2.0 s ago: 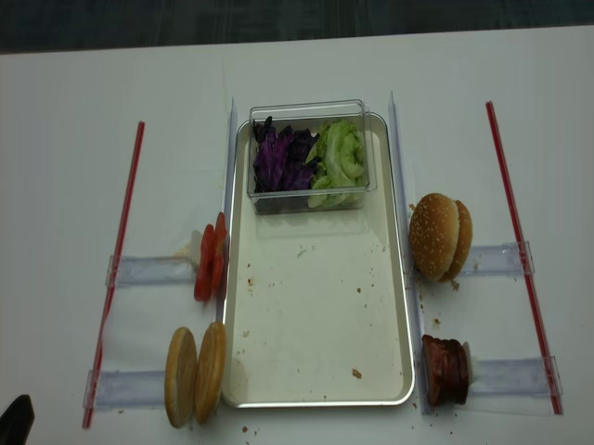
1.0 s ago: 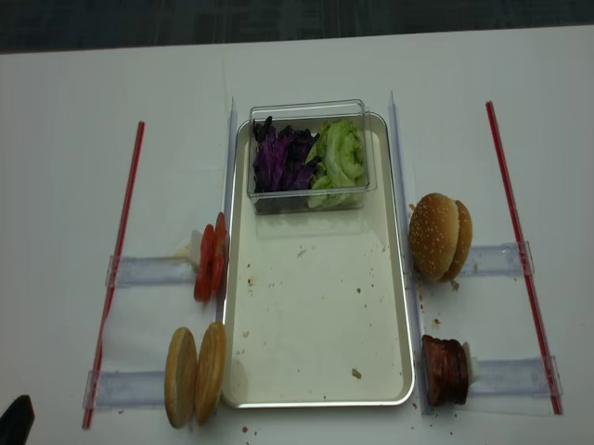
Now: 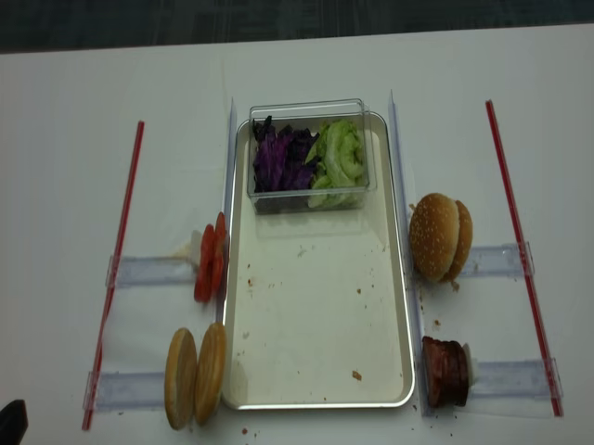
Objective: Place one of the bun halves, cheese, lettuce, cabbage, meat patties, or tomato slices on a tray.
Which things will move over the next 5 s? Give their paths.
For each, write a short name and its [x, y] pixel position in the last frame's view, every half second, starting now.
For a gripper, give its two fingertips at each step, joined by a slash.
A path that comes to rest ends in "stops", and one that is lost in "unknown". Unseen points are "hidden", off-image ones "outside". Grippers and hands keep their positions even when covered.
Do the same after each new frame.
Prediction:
plain bottom bun half: [210, 373] [210, 373] [210, 373] [210, 373] [210, 373] [210, 373] [210, 373] [210, 373] [207, 374] [200, 377] [194, 378]
robot's left gripper: outside outside [15, 309]/[56, 313] [42, 316]/[81, 317] [51, 316]/[90, 318] [124, 339]/[163, 345] [179, 365]/[218, 372] [201, 368]/[238, 374] [197, 361]/[232, 368] [177, 359]/[207, 366] [186, 364]/[199, 367]

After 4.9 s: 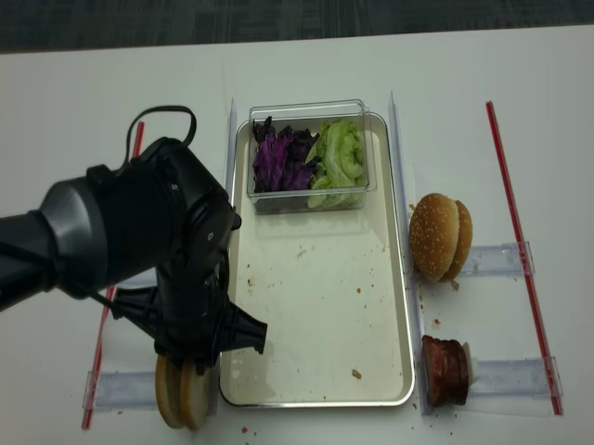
plain bottom bun half: [194, 378] [194, 376] [199, 352] [208, 331] [231, 345] [271, 318] [291, 306] [309, 300] [317, 301] [314, 302] [313, 305]
robot's left gripper: [184, 363]/[200, 367] [188, 364]/[198, 366] [203, 334]/[213, 336] [209, 317]/[219, 319] [238, 333]/[248, 335] [288, 305]/[298, 306] [320, 308]/[329, 308] [338, 287]/[346, 285] [342, 299]/[350, 298] [336, 293]/[343, 292] [334, 298]/[342, 297]

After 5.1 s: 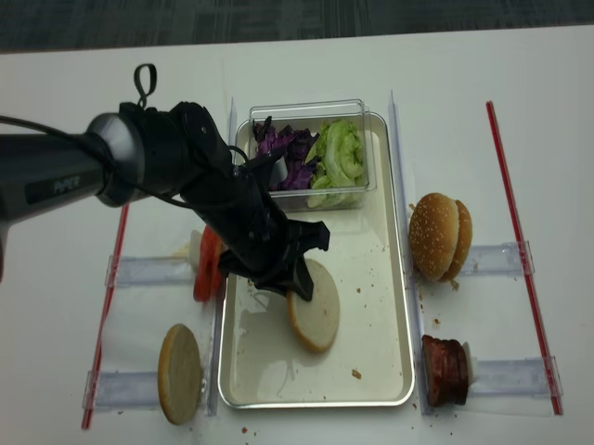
plain bottom bun half: [314, 306] [314, 307] [316, 309] [320, 311] [318, 316] [324, 321] stops
robot's left gripper: [334, 298]/[342, 297] [334, 298]/[342, 297] [332, 300]/[345, 298] [331, 303]/[345, 301] [315, 305]/[331, 303] [300, 295]/[318, 294] [245, 244]/[264, 246] [217, 215]/[237, 217] [183, 200]/[206, 202] [121, 170]/[145, 169] [95, 207]/[120, 208]

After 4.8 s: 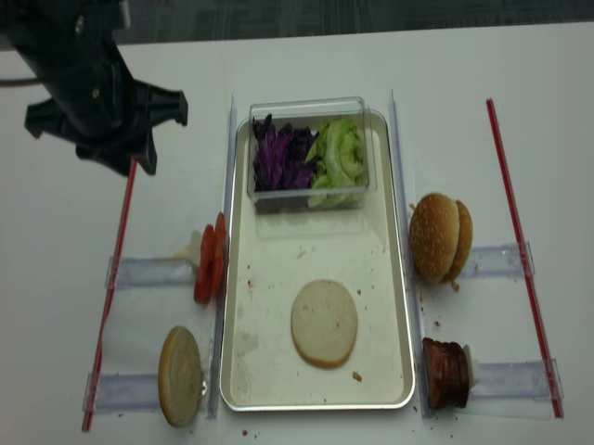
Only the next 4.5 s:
robot's left gripper: [118, 178]/[142, 177] [55, 254]/[82, 255] outside outside outside outside outside outside/[1, 413] outside outside

